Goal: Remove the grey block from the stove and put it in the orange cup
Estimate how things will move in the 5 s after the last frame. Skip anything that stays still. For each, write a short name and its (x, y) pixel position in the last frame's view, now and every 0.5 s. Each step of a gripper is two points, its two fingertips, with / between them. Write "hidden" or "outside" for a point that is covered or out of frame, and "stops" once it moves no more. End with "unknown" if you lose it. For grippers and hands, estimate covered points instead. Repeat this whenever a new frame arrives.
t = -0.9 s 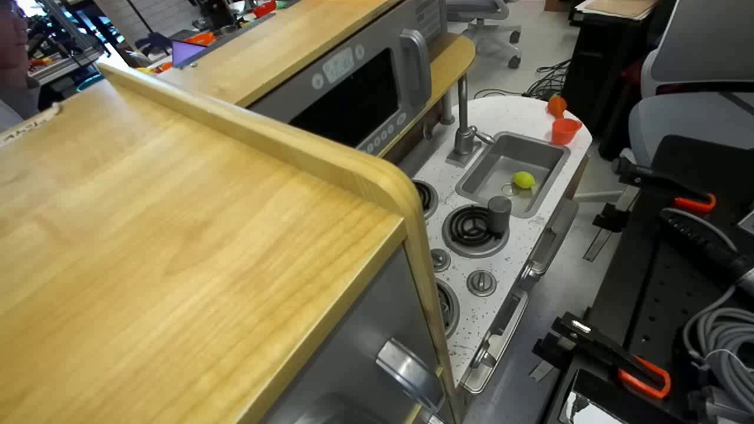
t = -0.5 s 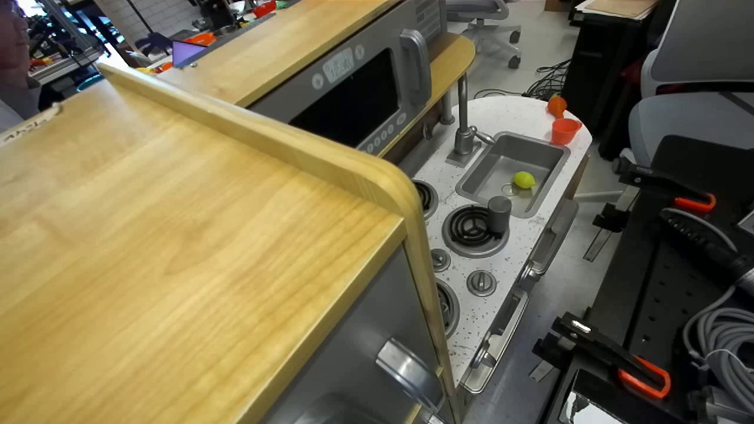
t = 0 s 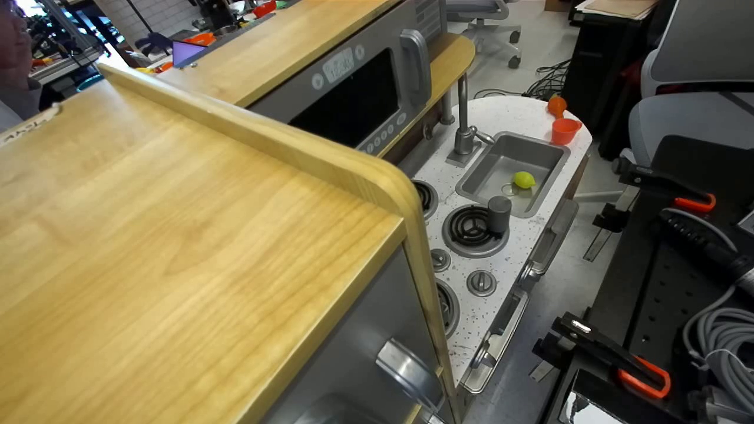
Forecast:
grey cylindrical block: (498, 214) (498, 214) (498, 214) (498, 214) (498, 214) (498, 214) (498, 214) (498, 214) (498, 215) (500, 214) (521, 168)
gripper: outside outside outside outside (602, 66)/(571, 102) (561, 119)/(538, 150) (537, 178)/(519, 208) (523, 193)/(508, 224) (515, 194)/(501, 225) (502, 215)/(495, 234) (499, 205)/(494, 219)

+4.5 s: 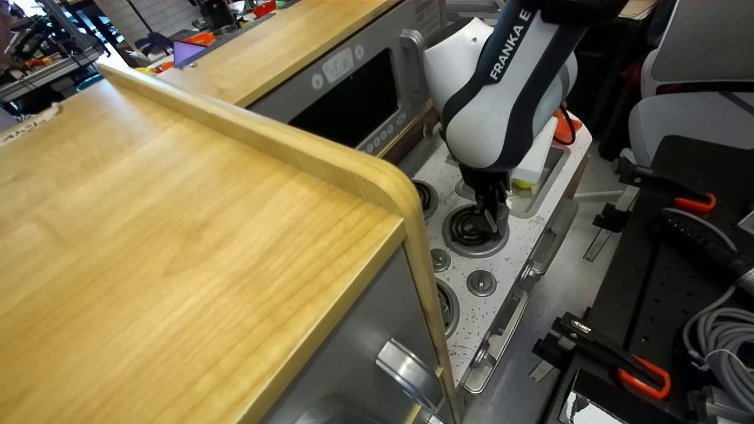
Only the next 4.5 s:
grey cylindrical block: (498, 217) (519, 171) (540, 124) (561, 82) (579, 87) (574, 101) (570, 112) (567, 118) (565, 124) (564, 126)
gripper: (503, 214)/(495, 234) (498, 208)/(494, 221) (523, 130)/(515, 141) (564, 83)/(553, 93) (584, 88)/(570, 96) (579, 105)/(565, 112) (576, 114)/(563, 120) (574, 115)/(552, 125) (581, 97)/(546, 112) (596, 76)/(561, 93)

